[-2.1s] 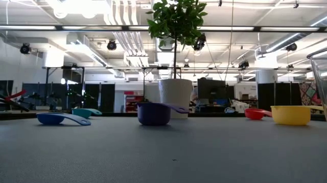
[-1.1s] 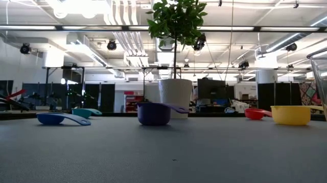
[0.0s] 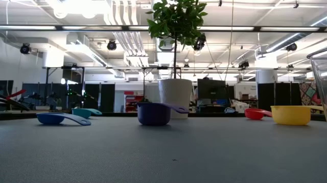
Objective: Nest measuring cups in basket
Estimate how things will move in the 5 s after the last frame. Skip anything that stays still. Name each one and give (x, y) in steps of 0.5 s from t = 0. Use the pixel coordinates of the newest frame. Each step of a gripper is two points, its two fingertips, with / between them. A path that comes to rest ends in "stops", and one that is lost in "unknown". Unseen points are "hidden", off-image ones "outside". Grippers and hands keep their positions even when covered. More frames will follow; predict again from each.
robot's right gripper: outside outside outside outside outside outside outside outside outside outside (180, 10)/(182, 16)

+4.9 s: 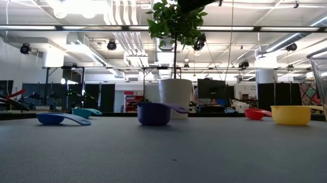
robot's right gripper: (180, 7)/(182, 13) (177, 21)/(180, 25) (165, 28)/(168, 33) (161, 46)/(166, 49) (163, 71)/(170, 72) (171, 87)/(178, 88) (162, 83)/(172, 86) (165, 92)/(175, 95) (161, 88)/(171, 91) (161, 88)/(171, 91) (150, 69)/(159, 73)

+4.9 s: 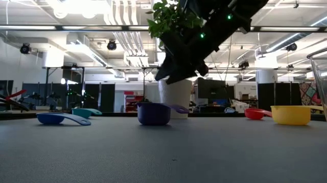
robot's right gripper: (156, 78)/(165, 82) (124, 20)/(133, 30) (87, 19)/(101, 33) (73, 10)/(90, 26) (73, 10)/(90, 26) outside/(77, 10) outside/(80, 15) outside/(81, 18) outside/(97, 12) (103, 5)/(109, 19) (144, 10)/(146, 21)

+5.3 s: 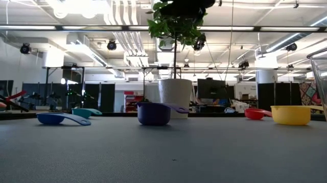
orange measuring cup: (2, 106) (3, 104) (8, 88) (11, 81) (11, 86) (14, 84) (15, 87) (15, 98) stops
green measuring cup: hidden hidden hidden (19, 62) (19, 73) (18, 74) (18, 81) (18, 94) stops
robot's left gripper: outside outside outside (5, 86)/(4, 86) outside outside outside outside outside (41, 39)/(31, 26) (54, 50)/(50, 42)
robot's right gripper: outside/(160, 13) (164, 7)/(165, 18) (165, 8)/(166, 19) (166, 16)/(167, 25) (165, 17)/(166, 26) (167, 29)/(167, 39) (168, 34)/(168, 43) (169, 40)/(170, 49) (170, 42)/(171, 51) (171, 46)/(173, 55) (171, 64)/(174, 71)

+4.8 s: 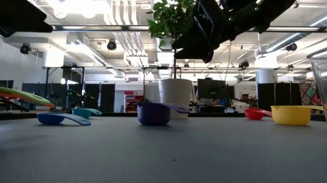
purple measuring cup: (157, 113) (157, 113) (159, 113) (161, 112) (155, 99) (132, 61) (113, 58) (110, 72) stops
robot's left gripper: (52, 30)/(45, 20) (54, 54)/(51, 44) (57, 27)/(54, 19) (59, 21)/(57, 15) (59, 22)/(57, 15) (56, 23)/(53, 16) (55, 29)/(51, 21) (65, 42)/(66, 29) (73, 48)/(79, 36) (81, 53)/(89, 43) (92, 57)/(101, 47)
robot's right gripper: (172, 50)/(174, 58) (164, 81)/(168, 86) (159, 102)/(165, 104) (161, 110)/(164, 112) (156, 103)/(156, 103) (125, 56)/(125, 56) (109, 55)/(109, 55) (111, 68)/(111, 68) (114, 66)/(114, 66) stops

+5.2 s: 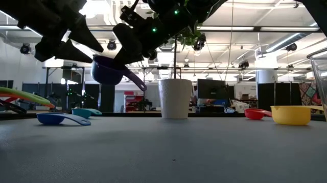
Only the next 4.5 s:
purple measuring cup: (111, 71) (112, 73) (111, 74) (81, 58) (39, 37) (2, 18) (1, 33) (1, 60) hidden hidden
robot's left gripper: (93, 62)/(102, 52) (98, 69)/(105, 64) (102, 66)/(102, 65) (80, 48)/(81, 47) (21, 44)/(21, 43) outside outside outside outside outside
robot's right gripper: (114, 65)/(114, 65) (114, 65)/(114, 65) (112, 58)/(114, 58) (127, 35)/(133, 38) (150, 27)/(155, 32) (163, 26)/(167, 33) (162, 22)/(166, 30) (162, 17)/(165, 26) (159, 8)/(163, 19) (155, 1)/(159, 12)

